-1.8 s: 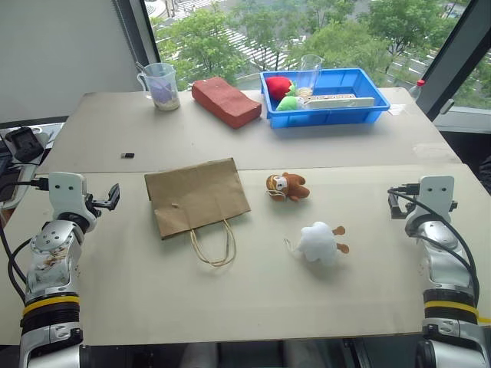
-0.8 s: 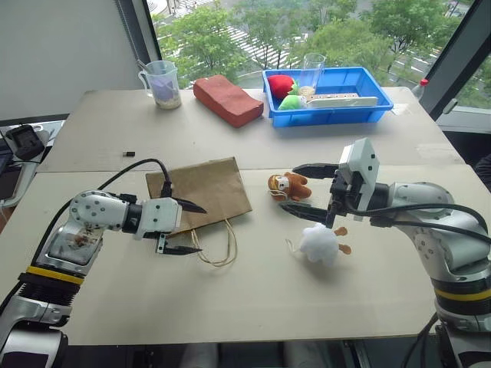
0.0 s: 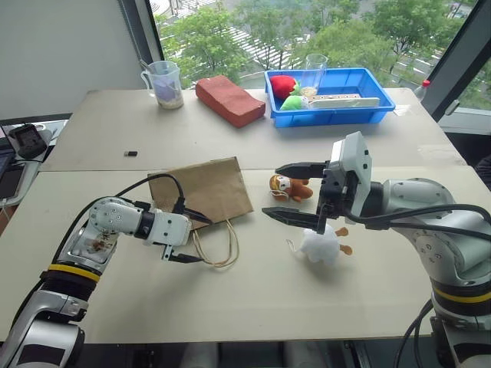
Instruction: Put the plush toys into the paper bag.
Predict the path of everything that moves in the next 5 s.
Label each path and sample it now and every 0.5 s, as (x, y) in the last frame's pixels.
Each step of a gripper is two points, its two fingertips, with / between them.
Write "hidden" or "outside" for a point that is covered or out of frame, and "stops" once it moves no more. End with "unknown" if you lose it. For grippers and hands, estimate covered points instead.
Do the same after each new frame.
brown paper bag: (200, 199) (204, 198) (205, 193) (204, 192) (199, 194) (190, 177) (185, 174) (187, 178) (191, 174) (189, 175) (188, 179)
white plush toy: (322, 244) (325, 245) (323, 244) (321, 243) (317, 243) (315, 242) (314, 242) (317, 243) (319, 243) (301, 219) (229, 187)
left gripper: (204, 260)/(213, 223) (219, 261)/(226, 240) (226, 210)/(227, 203) (228, 187)/(228, 183) (225, 176)/(224, 172) (186, 106)/(184, 102) (179, 97)/(177, 93) (197, 130)/(195, 126) (205, 141)/(203, 137) (204, 142)/(203, 138) (210, 139)/(209, 136)
right gripper: (262, 209)/(275, 171) (259, 208)/(272, 169) (269, 217)/(282, 182) (235, 212)/(240, 203) (217, 212)/(220, 207) (213, 213)/(216, 207) (213, 205)/(217, 200) (254, 214)/(262, 201) (306, 241)/(320, 216) (292, 222)/(298, 215) (222, 188)/(227, 185)

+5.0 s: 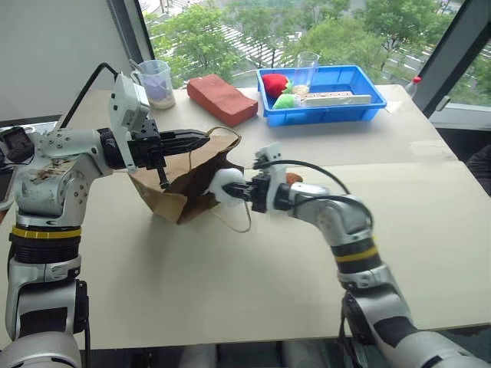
brown paper bag: (188, 179) (187, 181) (187, 184) (188, 185) (190, 183) (188, 183) (185, 181) (182, 181) (183, 181) (185, 180) (198, 175)
white plush toy: (229, 187) (218, 189) (206, 191) (199, 192) stops
brown monkey plush toy: (285, 186) (283, 186) (280, 186) (277, 186) (260, 180) (227, 180) (210, 177) (211, 174) (211, 174) (212, 173) (221, 165)
left gripper: (210, 139)/(209, 136) (211, 140)/(209, 137) (211, 142)/(210, 138) (212, 143)/(210, 140) (211, 142)/(209, 139) (212, 141)/(210, 138) (215, 144)/(214, 141) (217, 147)/(216, 143) (217, 147)/(216, 143) (217, 146)/(216, 142) (230, 120)/(228, 116)
right gripper: (222, 188)/(227, 185) (242, 192)/(251, 183) (263, 196)/(276, 181) (278, 197)/(292, 181) (265, 188)/(271, 180) (235, 186)/(239, 181) (211, 184)/(216, 176) (207, 183)/(220, 169) (220, 211)/(235, 188) (230, 226)/(238, 210) (239, 190)/(242, 185)

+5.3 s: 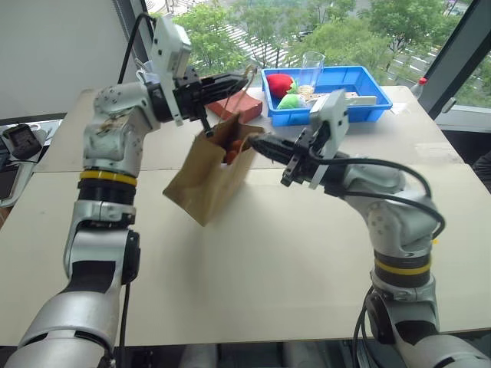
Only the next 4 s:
brown paper bag: (214, 169) (241, 186) (245, 187) (252, 190) (259, 193) (259, 193) (261, 197) (268, 207) (274, 215)
left gripper: (249, 81)/(246, 77) (249, 130)/(247, 127) (237, 157)/(230, 145) (227, 178)/(214, 157) (222, 197)/(204, 168) (229, 208)/(216, 177) (235, 209)/(225, 184) (237, 208)/(231, 195) (239, 209)/(235, 201)
right gripper: (249, 140)/(251, 136) (229, 163)/(232, 159) (244, 170)/(250, 154) (260, 175)/(269, 144) (273, 178)/(284, 136) (273, 177)/(283, 136) (286, 177)/(295, 136) (315, 175)/(321, 134) (336, 174)/(339, 133)

